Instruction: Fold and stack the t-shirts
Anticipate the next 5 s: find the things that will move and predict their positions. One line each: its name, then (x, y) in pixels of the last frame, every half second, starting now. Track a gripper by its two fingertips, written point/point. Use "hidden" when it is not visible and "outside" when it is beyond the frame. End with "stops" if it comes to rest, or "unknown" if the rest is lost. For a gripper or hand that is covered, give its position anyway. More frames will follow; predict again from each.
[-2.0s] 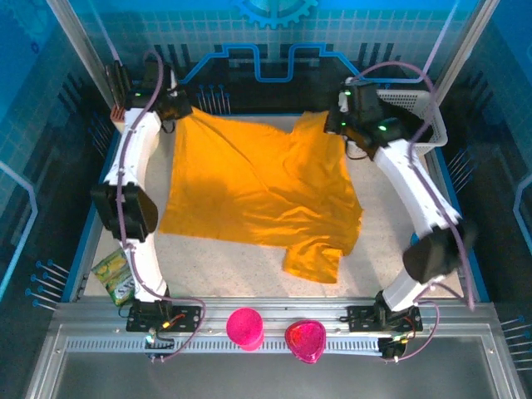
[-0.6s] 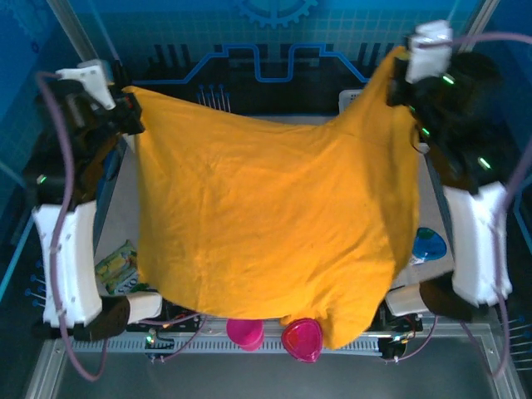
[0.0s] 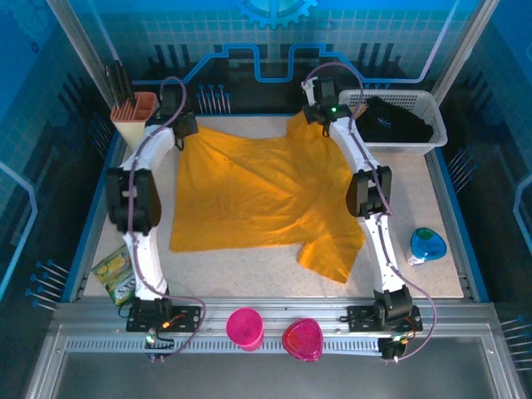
robot's left gripper: (181, 122)/(181, 122) (184, 132)/(184, 132) (171, 138)/(171, 138) (169, 150)/(169, 150) (167, 174)/(175, 172) (148, 169)/(173, 161) stops
robot's right gripper: (319, 103)/(319, 103) (320, 110)/(321, 110) (330, 124)/(330, 124) (341, 149)/(342, 149) (343, 176)/(343, 176) (325, 217)/(339, 218) (305, 162)/(315, 160) (308, 163)/(316, 161) (307, 167)/(312, 166) (308, 168)/(309, 168) (306, 169)/(306, 169)

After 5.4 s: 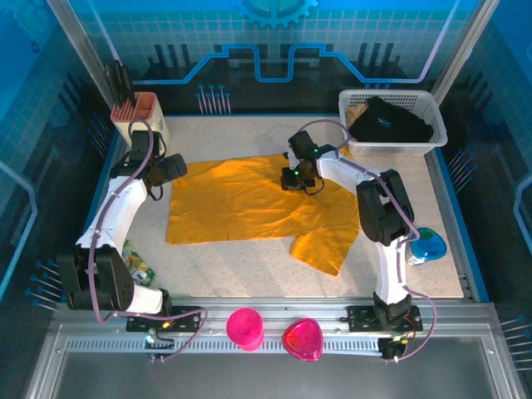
robot's left gripper: (150, 171)/(174, 164) (154, 186)/(174, 178) (157, 242)/(172, 230) (159, 245)/(170, 235) (163, 241)/(168, 237) (164, 239)/(165, 239) (166, 236)/(166, 236) (167, 220)/(167, 219) (166, 220)/(166, 219) (165, 218)/(165, 218) (161, 220)/(162, 220)
robot's right gripper: (289, 185)/(292, 185) (292, 185)/(299, 186) (318, 185)/(326, 185) (319, 192)/(326, 193) (321, 194)/(328, 195) (328, 176)/(341, 170) (325, 253)/(328, 232) (335, 277)/(333, 260) (334, 279)/(332, 265) (336, 269)/(336, 268) (341, 247)/(341, 246)

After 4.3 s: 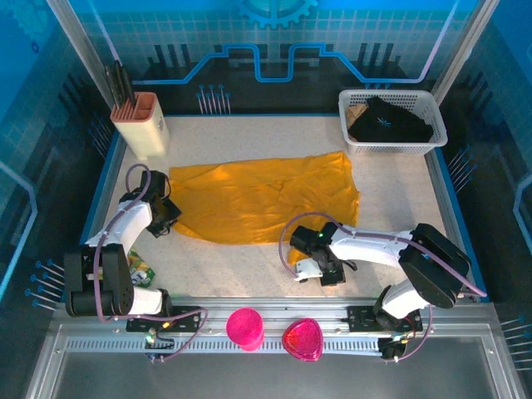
orange t-shirt: (271, 207) (270, 205) (267, 199) (264, 193) (263, 189) stops
robot's left gripper: (165, 220)/(166, 220) (163, 218)/(163, 218) (159, 216)/(160, 216) (156, 213)/(156, 213) (159, 208)/(159, 208) (159, 206)/(159, 205) (152, 203)/(164, 197) (146, 192)/(159, 184) (179, 204)/(179, 204) (184, 201)/(185, 201) (185, 199)/(185, 199)
robot's right gripper: (335, 273)/(335, 270) (339, 256)/(339, 255) (337, 217)/(337, 217) (335, 181)/(335, 180) (325, 161)/(325, 160) (322, 165)/(322, 165) (324, 167)/(330, 158) (316, 166)/(330, 162) (299, 196)/(311, 198) (297, 197)/(311, 200) (298, 191)/(313, 194)

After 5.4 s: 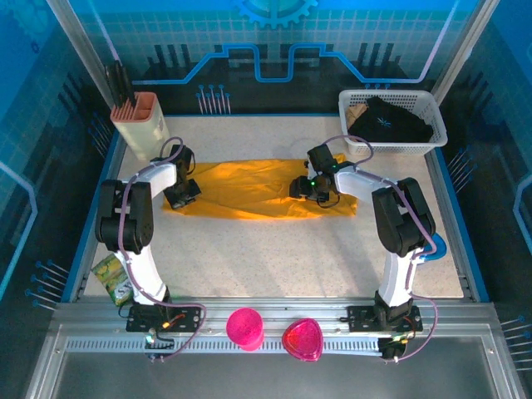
orange t-shirt: (262, 189) (262, 189) (262, 189) (262, 189) (262, 189) (257, 188) (251, 186) (250, 191) (251, 196) (251, 199) (256, 197)
robot's left gripper: (185, 200)/(185, 200) (184, 200)/(184, 200) (184, 200)/(185, 200) (185, 202)/(185, 202) (187, 164)/(190, 163) (199, 171)/(199, 171) (193, 188)/(193, 188) (212, 228)/(212, 227) (205, 209)/(212, 206) (203, 238)/(203, 238) (213, 250)/(214, 249)
robot's right gripper: (297, 192)/(312, 195) (299, 191)/(310, 194) (298, 184)/(301, 185) (285, 170)/(294, 173) (296, 166)/(306, 168) (321, 196)/(330, 199) (309, 173)/(317, 175) (299, 144)/(307, 146) (307, 145)/(315, 148) (287, 181)/(294, 185) (285, 171)/(292, 175)

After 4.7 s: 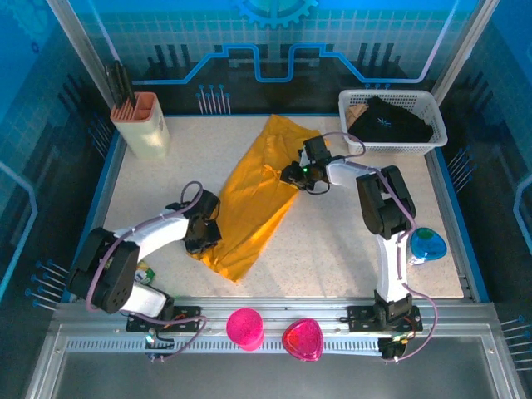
orange t-shirt: (251, 199) (259, 195) (269, 195) stops
robot's left gripper: (209, 241)/(209, 241) (220, 251)/(221, 251) (251, 254)/(253, 253) (229, 203)/(260, 205) (228, 172)/(253, 199) (235, 220)/(236, 251) (240, 232)/(240, 265) (243, 247)/(236, 275) (246, 255)/(241, 271) (245, 266)/(243, 270) (243, 265)/(243, 265)
robot's right gripper: (285, 178)/(292, 181) (284, 162)/(290, 165) (284, 158)/(292, 160) (292, 134)/(303, 132) (316, 224)/(323, 200) (309, 261)/(307, 240) (305, 274)/(302, 255) (301, 275)/(299, 257) (301, 272)/(298, 257) (302, 271)/(300, 257) (303, 263)/(302, 262)

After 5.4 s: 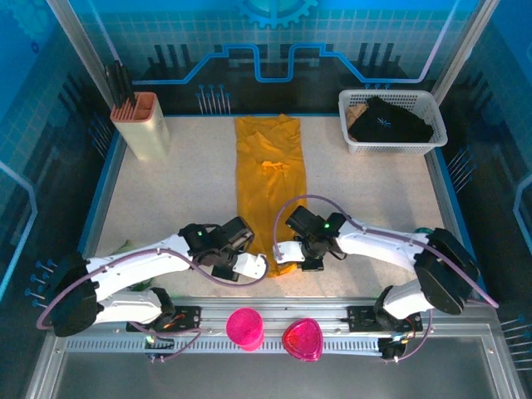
orange t-shirt: (271, 197) (271, 199) (272, 186) (273, 180) (273, 178) stops
robot's left gripper: (241, 260)/(241, 261) (239, 251)/(239, 251) (239, 196)/(239, 197) (243, 172)/(243, 173) (243, 172)/(244, 175) (231, 140)/(247, 165) (212, 141)/(235, 173) (239, 208)/(238, 240) (252, 214)/(247, 241) (252, 209)/(248, 229) (253, 214)/(253, 214)
robot's right gripper: (302, 259)/(302, 258) (303, 250)/(303, 249) (305, 200)/(305, 199) (302, 180)/(303, 179) (303, 179)/(304, 178) (300, 162)/(315, 149) (324, 160)/(350, 141) (313, 228)/(317, 202) (312, 234)/(313, 212) (307, 229)/(307, 211) (306, 218)/(306, 214)

